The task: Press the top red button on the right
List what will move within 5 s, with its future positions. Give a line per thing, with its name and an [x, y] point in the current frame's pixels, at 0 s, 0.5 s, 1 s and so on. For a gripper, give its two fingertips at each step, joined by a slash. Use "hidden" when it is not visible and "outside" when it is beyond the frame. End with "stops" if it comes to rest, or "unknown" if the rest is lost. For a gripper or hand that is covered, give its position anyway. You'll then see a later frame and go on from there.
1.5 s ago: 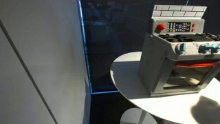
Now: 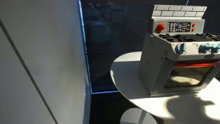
black robot gripper: outside outside outside outside [216, 30]/[217, 30] [214, 30]/[215, 31] [208, 29]/[209, 30] [202, 28]/[203, 29] [199, 27]/[200, 28] [197, 26]/[198, 27] [196, 25]/[197, 26]

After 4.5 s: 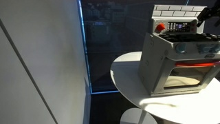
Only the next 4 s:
black robot gripper: [197, 26]/[198, 27] [196, 25]/[197, 26] [195, 25]/[196, 26] [195, 25]/[196, 25] [194, 25]/[195, 25] [194, 25]/[195, 25] [197, 24]/[198, 25] [213, 21]/[214, 22] outside

